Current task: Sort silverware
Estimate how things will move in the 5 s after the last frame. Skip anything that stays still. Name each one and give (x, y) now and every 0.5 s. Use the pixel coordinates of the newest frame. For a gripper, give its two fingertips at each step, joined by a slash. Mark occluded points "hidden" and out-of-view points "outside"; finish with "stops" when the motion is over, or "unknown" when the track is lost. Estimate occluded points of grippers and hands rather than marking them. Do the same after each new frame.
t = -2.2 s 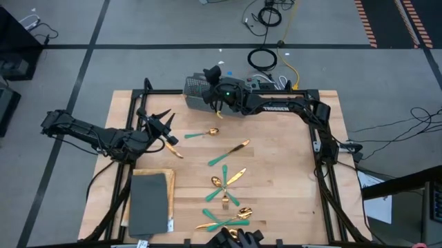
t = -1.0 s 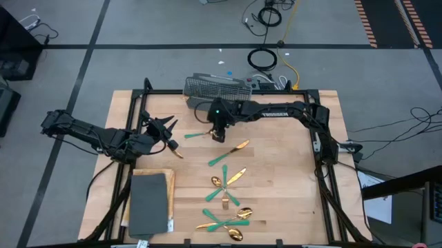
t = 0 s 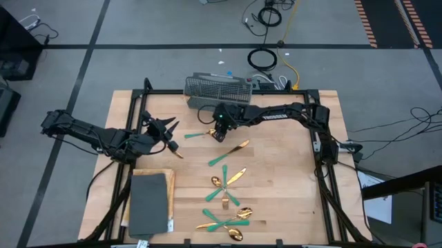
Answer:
small gold spoon with green handle: (202, 134) (202, 134) (201, 133) (200, 133) (199, 133) (199, 135) (198, 136) (209, 124) (223, 110) (233, 99) (240, 95)
robot's right gripper: (215, 128)/(220, 122) (215, 131)/(219, 125) (214, 133)/(218, 127) (212, 130)/(215, 125) (211, 128)/(215, 123) (212, 128)/(215, 125) (214, 128)/(214, 128) (215, 130)/(215, 130) (229, 112)/(229, 112) (253, 90)/(253, 90) (262, 88)/(262, 88)

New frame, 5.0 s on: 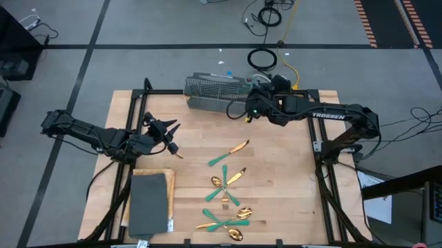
small gold spoon with green handle: (240, 95) (233, 97) (228, 98) stops
gold knife with green handle: (229, 153) (229, 153) (229, 153) (229, 153) (229, 153) (229, 153) (229, 153) (229, 153) (234, 150) (236, 149) (239, 148)
robot's right gripper: (262, 88)/(262, 88) (261, 91)/(261, 91) (255, 89)/(255, 89) (250, 94)/(253, 88) (235, 152)/(234, 147) (225, 158)/(222, 153) (224, 156)/(222, 151) (230, 154)/(228, 151) (231, 151)/(231, 151) (235, 146)/(235, 146) (241, 150)/(236, 144)

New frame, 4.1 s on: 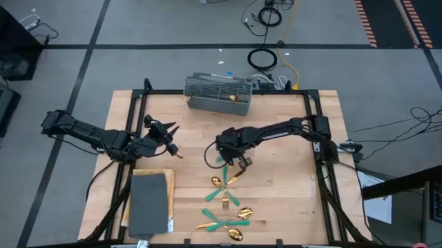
gold knife with green handle: (235, 149) (237, 149) (239, 148) (241, 148) (244, 146) (247, 138) (250, 129) (240, 119) (230, 109) (226, 98) (231, 85)
robot's right gripper: (233, 151)/(233, 151) (240, 146)/(240, 145) (240, 151)/(236, 145) (240, 153)/(237, 148) (238, 150)/(238, 150) (237, 146)/(237, 146) (242, 132)/(242, 132) (243, 114)/(243, 114) (232, 104)/(232, 104) (211, 99)/(211, 99) (214, 80)/(214, 80)

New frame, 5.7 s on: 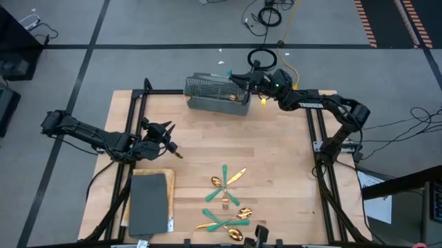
gold knife with green handle: (235, 83) (227, 91) (221, 96) stops
gold spoon with green handle: (225, 191) (225, 191) (225, 191) (225, 191) (225, 191) (225, 191) (225, 191) (225, 189) (226, 188) (226, 186) (223, 178)
gold fork with green handle: (225, 187) (225, 187) (225, 187) (225, 187) (225, 187) (225, 187) (225, 187) (226, 186) (227, 185) (228, 184) (236, 178)
robot's right gripper: (230, 77)/(230, 77) (225, 82)/(225, 81) (226, 83)/(227, 79) (228, 113)/(228, 106) (234, 168)/(232, 162) (223, 180)/(222, 173) (220, 182)/(220, 175) (221, 188)/(221, 181) (218, 190)/(219, 183) (219, 183)/(219, 182) (215, 179)/(215, 179)

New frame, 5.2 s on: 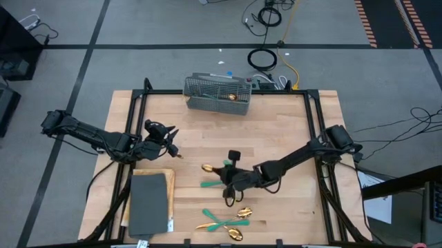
small gold spoon with green handle: (227, 99) (227, 99) (227, 99) (227, 99) (227, 99) (227, 99) (222, 101) (219, 105) stops
gold knife with green handle: (218, 99) (218, 99) (218, 99) (218, 99) (218, 99) (218, 99) (214, 100) (211, 103) stops
gold spoon with green handle: (222, 174) (233, 137) (246, 102) (242, 88) (238, 87) (238, 91) (235, 101) (234, 105) stops
gold fork with green handle: (240, 174) (247, 169) stops
gray cutlery basket: (218, 94) (218, 94) (218, 94) (218, 94) (218, 94) (218, 94) (215, 96) (212, 100) stops
robot's right gripper: (214, 168)/(214, 168) (230, 130)/(230, 130) (241, 92)/(241, 92) (236, 82)/(236, 82) (235, 83)/(235, 83) (235, 84)/(236, 82) (234, 94)/(234, 89) (242, 130)/(242, 123) (244, 193)/(241, 186) (235, 218)/(230, 209) (234, 223)/(229, 215)

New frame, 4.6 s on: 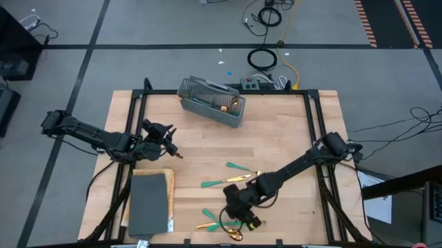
gold spoon with green handle: (230, 220) (230, 220) (230, 220) (229, 218) (229, 213) (233, 199) (251, 124) (251, 101) (241, 102) (235, 102) (232, 101)
robot's right gripper: (235, 222)/(230, 214) (234, 223)/(229, 215) (235, 219)/(230, 211) (235, 217)/(231, 210) (232, 207)/(232, 207) (237, 194)/(237, 194) (258, 124)/(258, 124) (258, 95)/(258, 95) (256, 97)/(256, 97) (256, 100)/(251, 98) (258, 98)/(250, 93)

